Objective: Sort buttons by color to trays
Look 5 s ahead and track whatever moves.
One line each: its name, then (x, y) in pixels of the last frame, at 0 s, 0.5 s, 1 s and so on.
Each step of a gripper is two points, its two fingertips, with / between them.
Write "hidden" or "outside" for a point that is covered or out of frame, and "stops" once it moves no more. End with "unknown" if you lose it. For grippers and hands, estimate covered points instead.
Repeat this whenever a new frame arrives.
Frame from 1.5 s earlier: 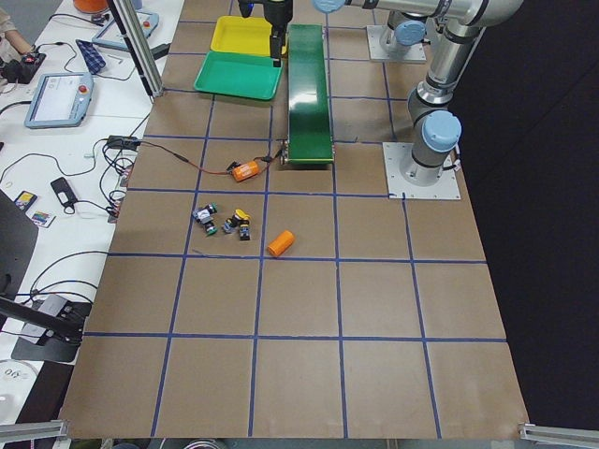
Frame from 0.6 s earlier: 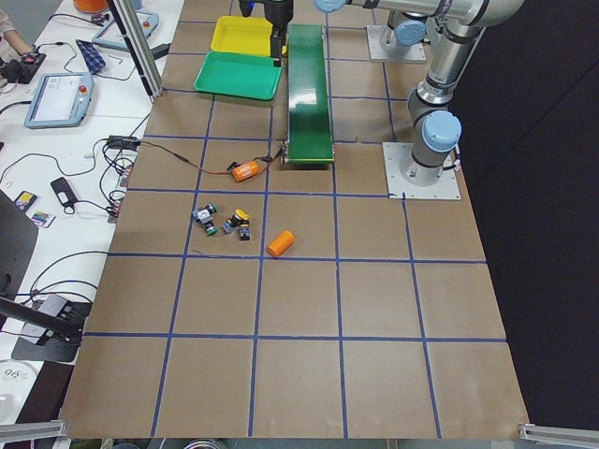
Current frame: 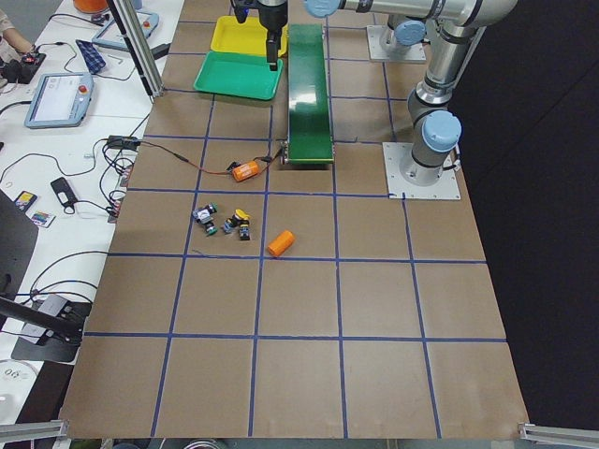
orange cylinder with white print: (245, 170) (245, 170) (245, 170) (245, 169) (245, 167) (245, 165) (253, 159) (268, 149) (284, 139) (293, 138) (302, 136)
robot's left gripper: (274, 71)/(277, 52) (267, 79)/(268, 60) (235, 126)/(235, 106) (234, 169)/(231, 150) (243, 180)/(239, 161) (243, 177)/(241, 167) (248, 161)/(244, 151) (263, 151)/(257, 142) (293, 143)/(283, 137) (313, 134)/(300, 131) (318, 135)/(305, 134)

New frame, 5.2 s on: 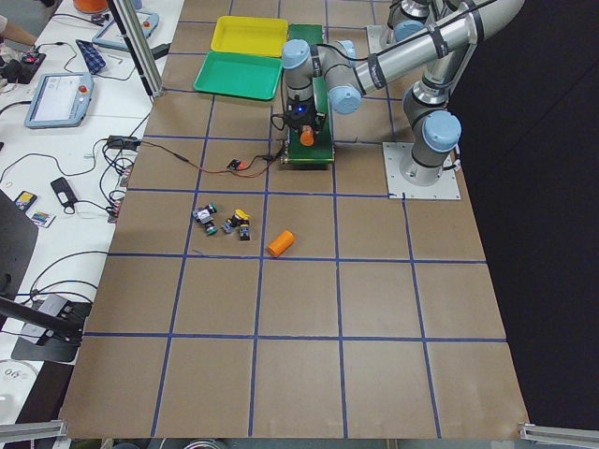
orange cylinder with white print: (307, 136) (306, 144) (305, 143) hidden hidden hidden (305, 125) (305, 123) (305, 120) (305, 117) hidden
plain orange cylinder: (280, 243) (280, 243) (280, 243) (280, 243) (280, 243) (278, 243) (277, 242) (277, 218) (279, 181) (283, 148) (300, 135)
robot's left gripper: (315, 139)/(302, 138) (314, 146)/(294, 144) (309, 139)/(285, 134) (303, 176)/(279, 165) (289, 231)/(268, 215) (284, 250)/(265, 234) (291, 248)/(273, 233) (287, 240)/(277, 231) (284, 198)/(272, 192) (294, 144)/(282, 141) (310, 135)/(297, 134)

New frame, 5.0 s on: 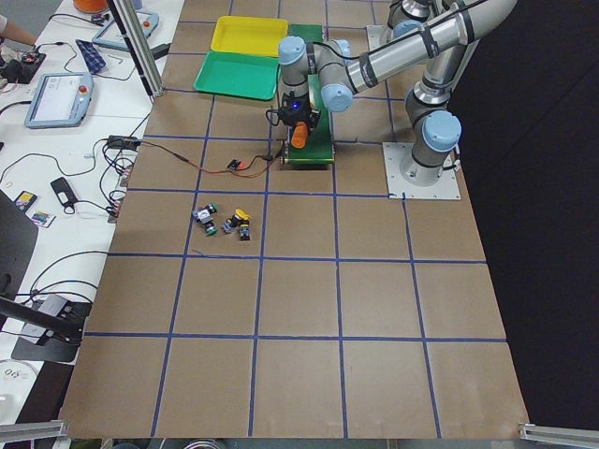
plain orange cylinder: (299, 135) (301, 134) (303, 133) (305, 132) (305, 128) (305, 124) (305, 120) (305, 117) (305, 113) hidden hidden
yellow push button: (231, 223) (231, 223) (231, 223) (231, 223) (231, 223) (231, 223) (231, 223) (233, 218) (235, 212) (262, 165) (284, 144)
robot's left gripper: (309, 135)/(296, 134) (313, 135)/(300, 133) (308, 128)/(287, 124) (279, 159)/(258, 150) (249, 207)/(228, 193) (248, 226)/(227, 212) (251, 228)/(230, 215) (251, 225)/(235, 215) (251, 209)/(242, 203) (275, 157)/(265, 155) (302, 130)/(292, 130)

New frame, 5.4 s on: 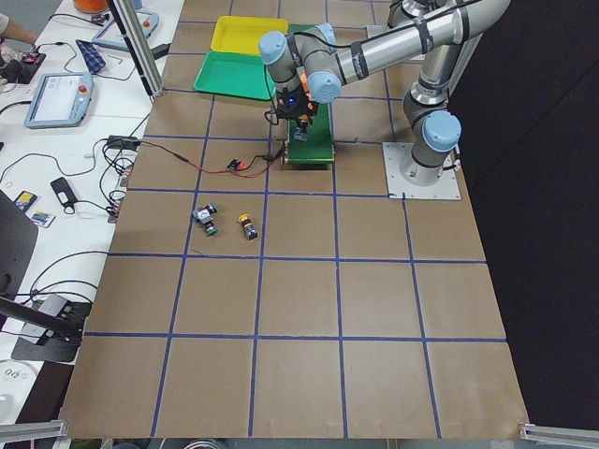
orange cylinder with white print: (305, 80) (305, 78) (305, 75) (306, 73) (307, 70) (308, 68) (307, 65) (307, 63) (307, 60) (307, 58) hidden
plain orange cylinder: (307, 105) hidden hidden hidden hidden hidden hidden (307, 84) (307, 83) (307, 80) hidden
yellow push button: (300, 130) (305, 131) (308, 132) hidden hidden hidden hidden (308, 116) hidden hidden hidden
yellow push button: (248, 226) (248, 226) (248, 226) (248, 226) (248, 226) (248, 226) (248, 226) (248, 226) (255, 210) (268, 182) (281, 161)
robot's left gripper: (311, 123)/(301, 125) (314, 125)/(304, 127) (317, 130)/(302, 133) (312, 123)/(287, 127) (291, 165)/(266, 159) (257, 215)/(234, 202) (252, 231)/(228, 222) (266, 233)/(243, 227) (263, 232)/(252, 229) (271, 195)/(262, 193) (297, 149)/(288, 148)

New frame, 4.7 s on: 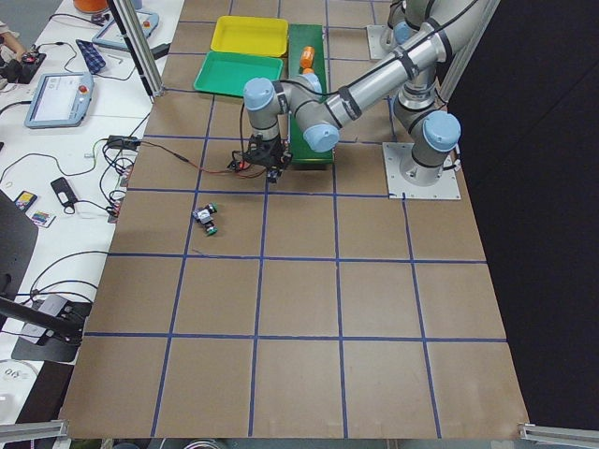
orange cylinder with white print: (307, 57) hidden hidden hidden (306, 46) (306, 45) (306, 42) (306, 40) (306, 37) stops
plain orange cylinder: (307, 79) hidden hidden hidden hidden hidden (306, 64) (306, 61) (306, 59) stops
yellow push button: (272, 171) (286, 155) (300, 138) (307, 128) (306, 125) (306, 121) (307, 118) (306, 115) (306, 112) (306, 109) (306, 107)
robot's left gripper: (281, 173)/(272, 172) (303, 139)/(295, 139) (311, 131)/(302, 131) (314, 130)/(294, 129) (293, 145)/(267, 140) (242, 182)/(217, 170) (205, 226)/(180, 213) (206, 237)/(180, 228) (213, 232)/(186, 227) (217, 225)/(192, 221) (210, 223)/(197, 221)

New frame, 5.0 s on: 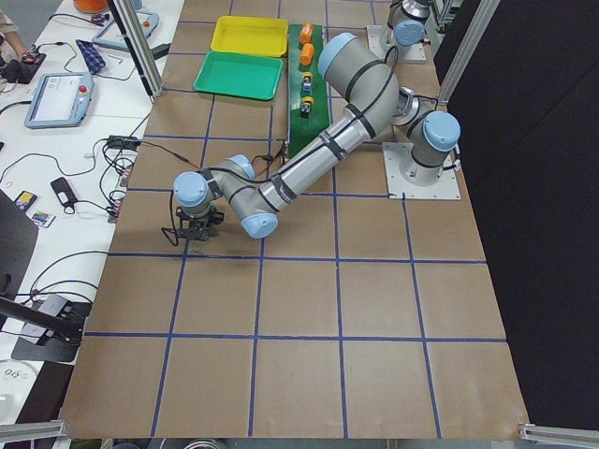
orange cylinder with white print: (306, 33) (306, 30) (306, 28) (306, 26) (306, 24) (306, 22) (308, 20) stops
plain orange cylinder: (307, 54) (307, 51) (307, 48) (307, 45) (307, 43) (307, 40) (306, 39) (306, 38) (305, 37) (306, 32) (307, 26)
yellow push button: (307, 82) hidden hidden hidden hidden hidden hidden hidden (306, 60) (303, 56) (299, 53)
yellow push button: (306, 107) hidden hidden hidden hidden hidden hidden hidden (305, 81) (305, 79) (305, 76)
green push button: (208, 224) (231, 196) (253, 168) (274, 145) (288, 139) (303, 133) (306, 133) (306, 135) (306, 137) (306, 130) (305, 124)
robot's left gripper: (210, 223)/(197, 221) (211, 210)/(198, 209) (244, 170)/(231, 169) (285, 136)/(274, 136) (307, 127)/(295, 127) (312, 133)/(300, 133) (314, 132)/(296, 131) (285, 150)/(260, 143) (227, 191)/(204, 178) (197, 221)/(176, 206) (210, 223)/(190, 210)
robot's right gripper: outside outside (302, 4)/(324, 1) (299, 12)/(320, 10) (298, 22)/(319, 18) (296, 30)/(317, 27) (293, 41)/(314, 36) (295, 50)/(315, 45) (296, 57)/(316, 52) (295, 61)/(314, 56) (296, 61)/(304, 59)

